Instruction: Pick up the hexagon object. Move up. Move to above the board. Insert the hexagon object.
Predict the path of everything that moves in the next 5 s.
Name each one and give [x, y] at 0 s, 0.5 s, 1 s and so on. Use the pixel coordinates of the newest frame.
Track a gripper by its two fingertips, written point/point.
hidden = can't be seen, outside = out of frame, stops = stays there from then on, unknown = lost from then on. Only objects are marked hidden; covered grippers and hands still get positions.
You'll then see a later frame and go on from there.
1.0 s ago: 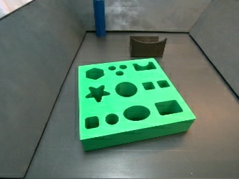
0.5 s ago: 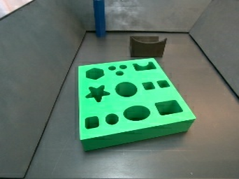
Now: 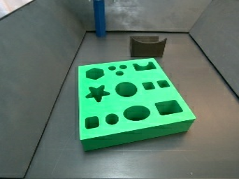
blue hexagonal peg: [100, 17] [100, 17] [100, 17] [98, 17] [97, 17] [97, 14] [98, 7] [100, 3] hidden hidden hidden
gripper: [113, 2]/[92, 2] [108, 5]/[88, 5] [107, 7]/[87, 6] [102, 6]/[93, 5] [103, 5]/[94, 5] outside outside outside outside outside outside

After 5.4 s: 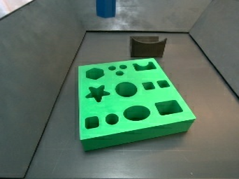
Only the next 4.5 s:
blue hexagonal peg: [106, 6] [108, 12] [107, 17] [97, 23] [90, 28] [92, 32] [94, 39] [94, 45] [96, 47] [98, 48]
gripper: outside outside outside outside [101, 1]/outside [105, 13]/[87, 12] [104, 24]/[86, 23] [104, 29]/[87, 29] [108, 33]/[91, 33] [107, 35]/[90, 36]

